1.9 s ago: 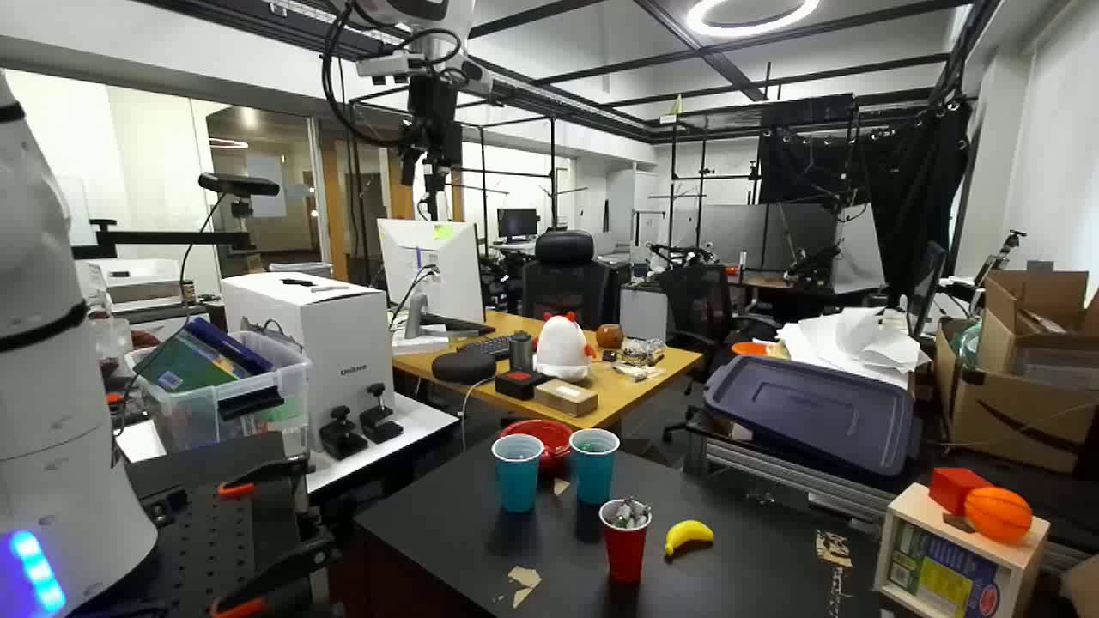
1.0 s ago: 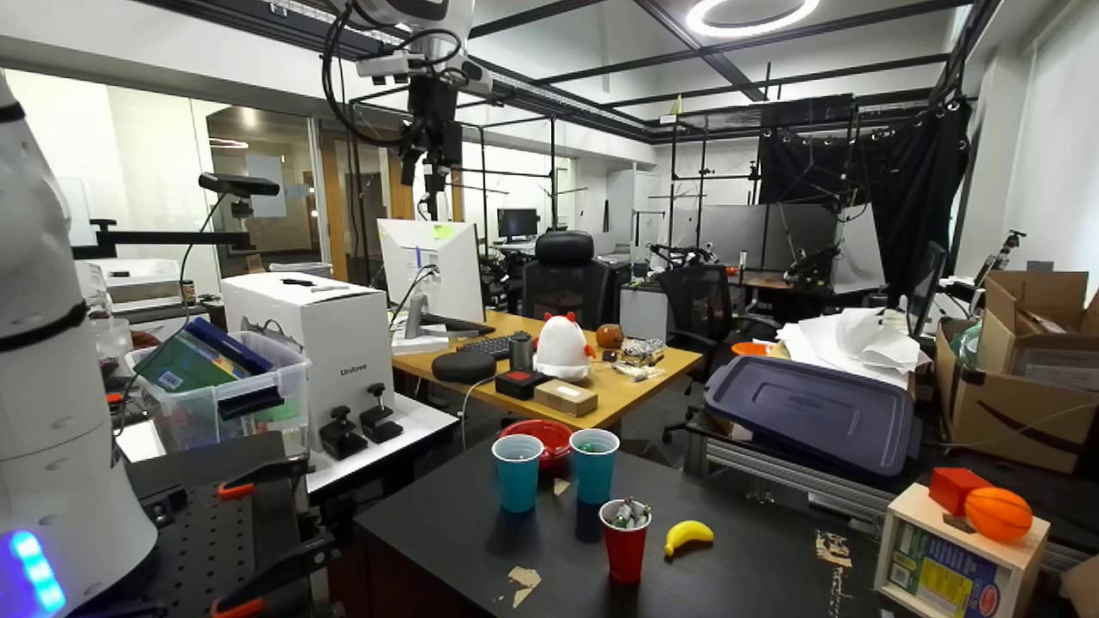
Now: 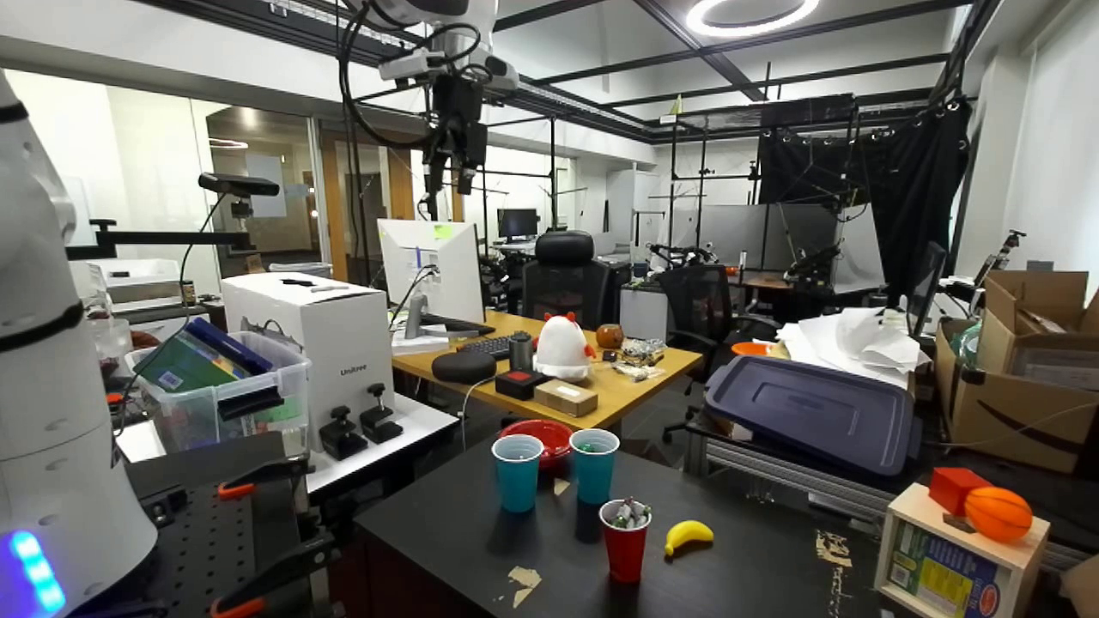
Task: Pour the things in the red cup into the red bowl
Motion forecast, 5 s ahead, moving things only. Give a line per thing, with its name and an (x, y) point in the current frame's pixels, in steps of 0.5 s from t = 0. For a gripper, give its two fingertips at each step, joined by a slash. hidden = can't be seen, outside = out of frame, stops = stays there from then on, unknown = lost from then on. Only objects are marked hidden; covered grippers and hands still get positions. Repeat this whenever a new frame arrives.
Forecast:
gripper: (465, 194)/(437, 190) (519, 232)/(498, 223) (540, 302)/(528, 291) (559, 368)/(554, 350) (588, 425)/(585, 401) (598, 473)/(597, 445) (608, 504)/(611, 472) (622, 537)/(623, 502) (631, 555)/(630, 519) (633, 561)/(632, 536) (638, 550)/(637, 546)

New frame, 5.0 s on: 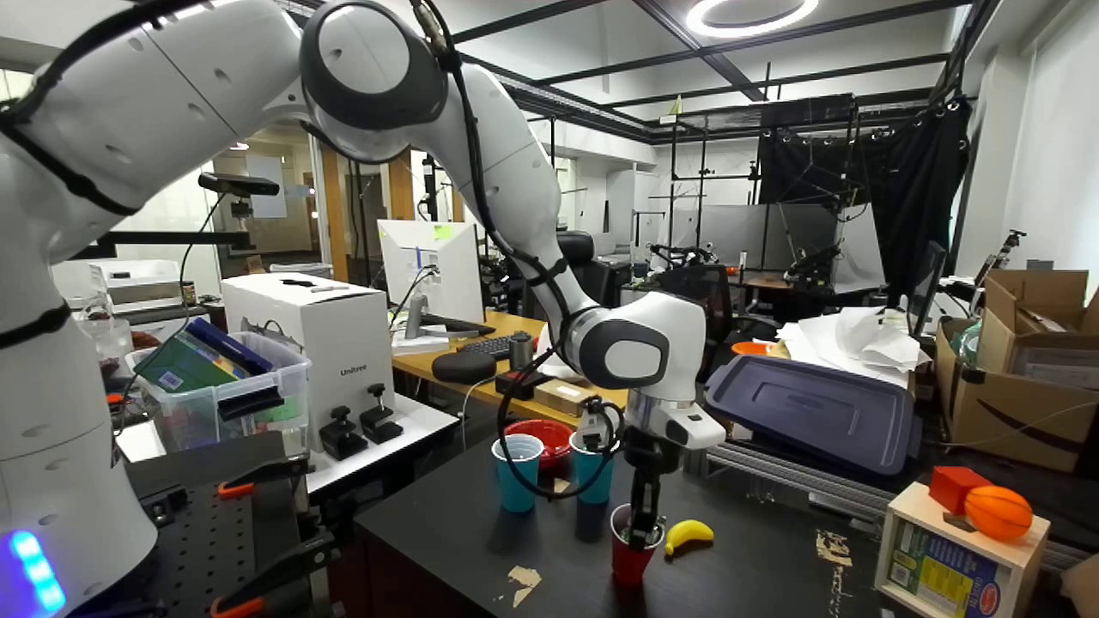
red plastic cup: (634, 544) (639, 531) (639, 510) (600, 475) (551, 439) (543, 407) (541, 390) (555, 388) (591, 422) (608, 456) (610, 481)
gripper: (638, 550)/(637, 546) (643, 521)/(643, 520) (643, 498)/(643, 497) (609, 455)/(608, 454) (565, 409)/(565, 409) (556, 377)/(556, 377) (555, 362)/(554, 362) (569, 359)/(568, 359) (604, 397)/(603, 396) (618, 438)/(618, 437) (619, 467)/(618, 466)

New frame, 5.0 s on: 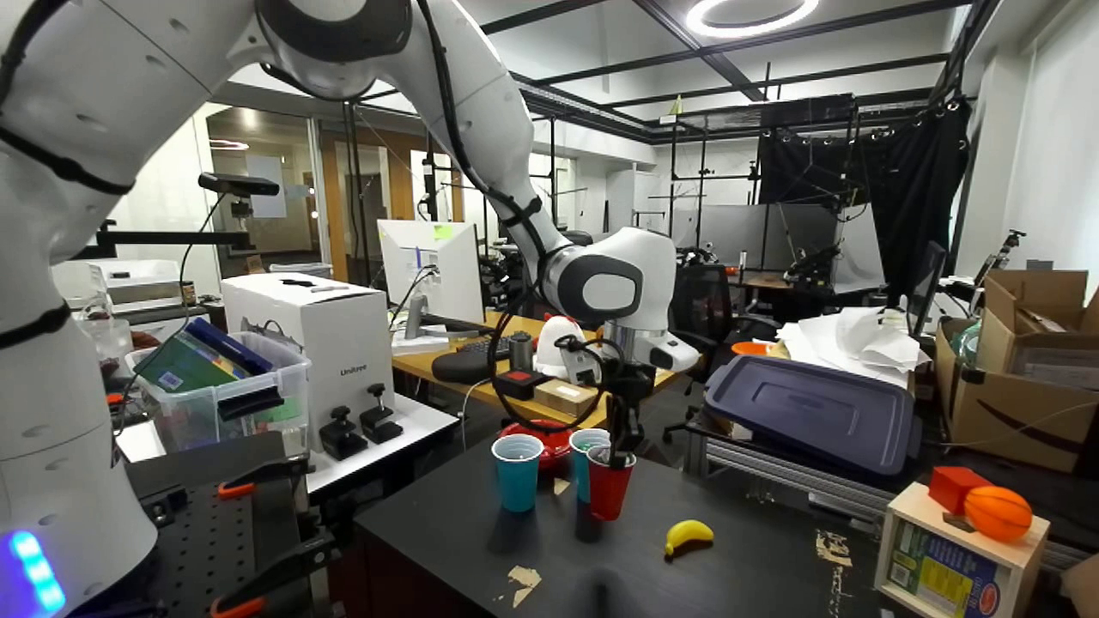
red plastic cup: (610, 481) (605, 506) (609, 506) (611, 504) (611, 501) (606, 483) (579, 443) (562, 408) (558, 397) (555, 399) (545, 402)
gripper: (619, 467)/(618, 466) (614, 495)/(613, 494) (621, 513)/(620, 511) (624, 517)/(622, 512) (626, 501)/(625, 499) (627, 476)/(626, 474) (595, 425)/(594, 424) (573, 381)/(572, 381) (574, 366)/(573, 366) (572, 379)/(571, 379) (561, 379)/(560, 379)

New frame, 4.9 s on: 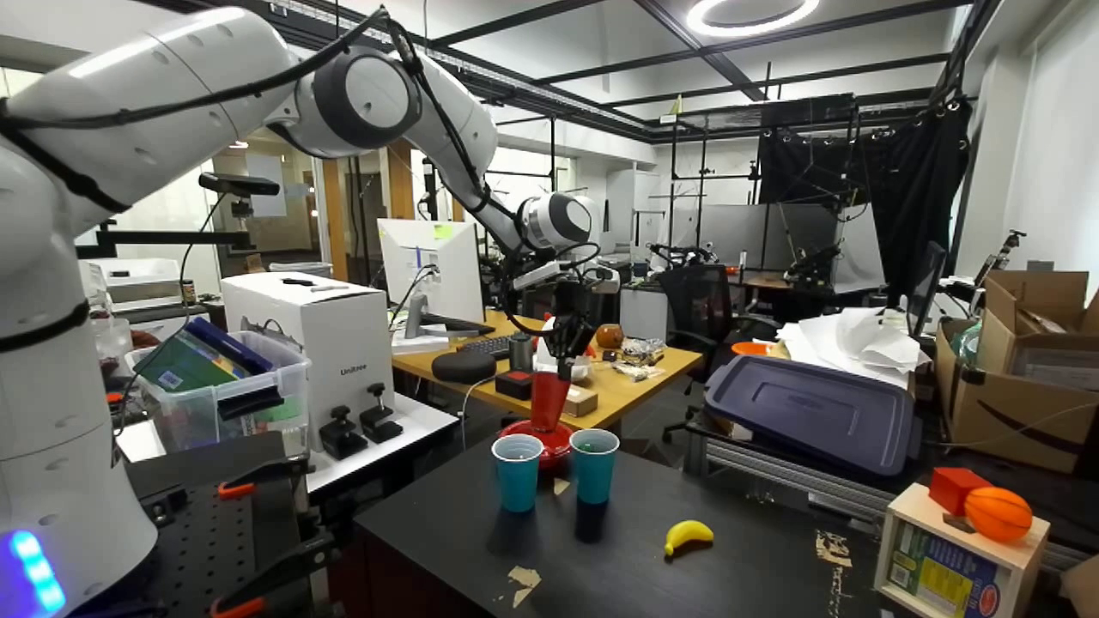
red plastic cup: (548, 402) (538, 402) (538, 405) (542, 397) (546, 390) (549, 392) (556, 402) (564, 406) (572, 407) (580, 408) (583, 409)
gripper: (565, 379)/(564, 379) (554, 381)/(553, 381) (554, 384)/(552, 384) (555, 381)/(554, 381) (560, 367)/(559, 367) (563, 370)/(561, 370) (569, 380)/(567, 380) (577, 382)/(576, 382) (588, 387)/(587, 388) stops

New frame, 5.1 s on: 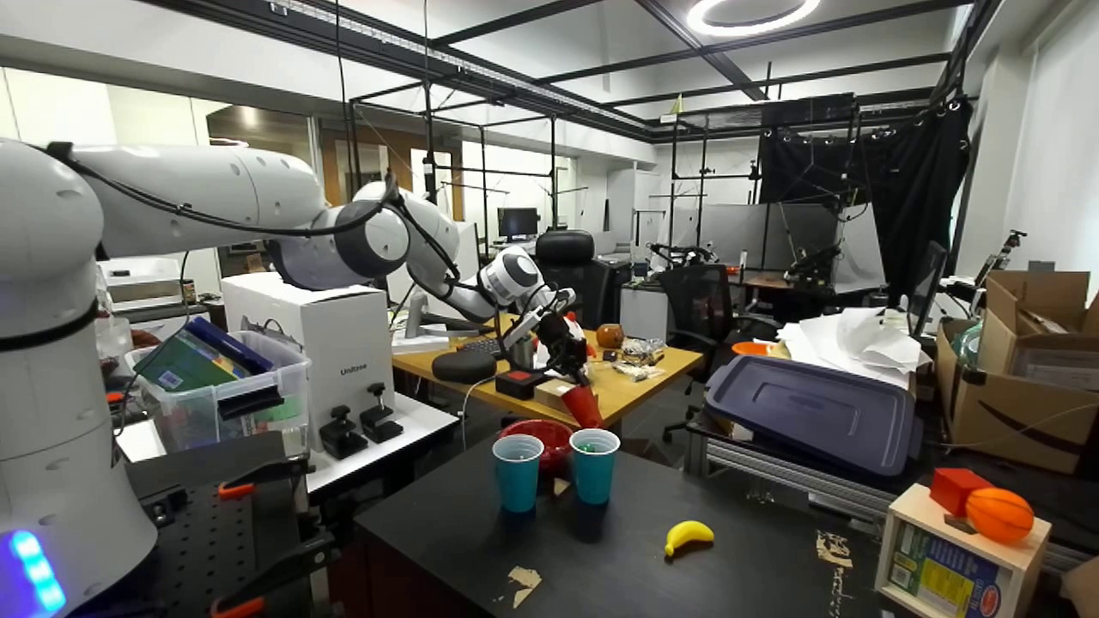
red plastic cup: (582, 409) (586, 410) (592, 412) (581, 430) (562, 438) (551, 434) (537, 428) (516, 425) (500, 421) (497, 412) (508, 409)
teal plastic cup: (517, 472) (517, 472) (517, 472) (517, 472) (517, 472) (515, 472) (504, 476) (480, 492) (469, 500) stops
small black clips: (519, 457) (519, 457) (519, 457) (519, 457) (519, 457) (516, 458) (501, 469) (463, 497) (430, 523) (419, 532) (419, 532)
gripper: (586, 384)/(585, 385) (587, 384)/(587, 385) (594, 388)/(593, 389) (584, 409)/(583, 410) (560, 414)/(560, 415) (549, 410)/(548, 411) (533, 404)/(532, 405) (519, 398)/(518, 399) (508, 398)/(507, 398) (507, 388)/(506, 388) (519, 388)/(518, 388)

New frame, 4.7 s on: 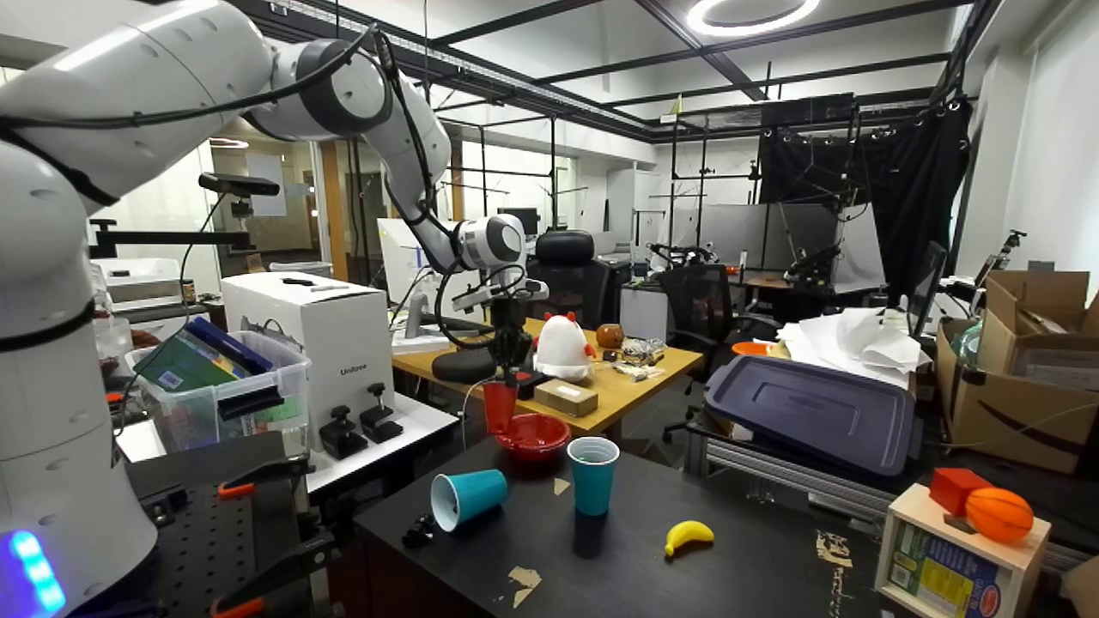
red plastic cup: (500, 407) (516, 410) (530, 406) (539, 391) (544, 393) (546, 399) (544, 405) (544, 409) (543, 414) stops
gripper: (512, 385)/(511, 385) (527, 392)/(526, 392) (542, 382)/(541, 382) (548, 369)/(547, 369) (554, 371)/(553, 371) (556, 380)/(555, 380) (556, 387)/(555, 386) (553, 397)/(553, 397) (545, 410)/(544, 410) stops

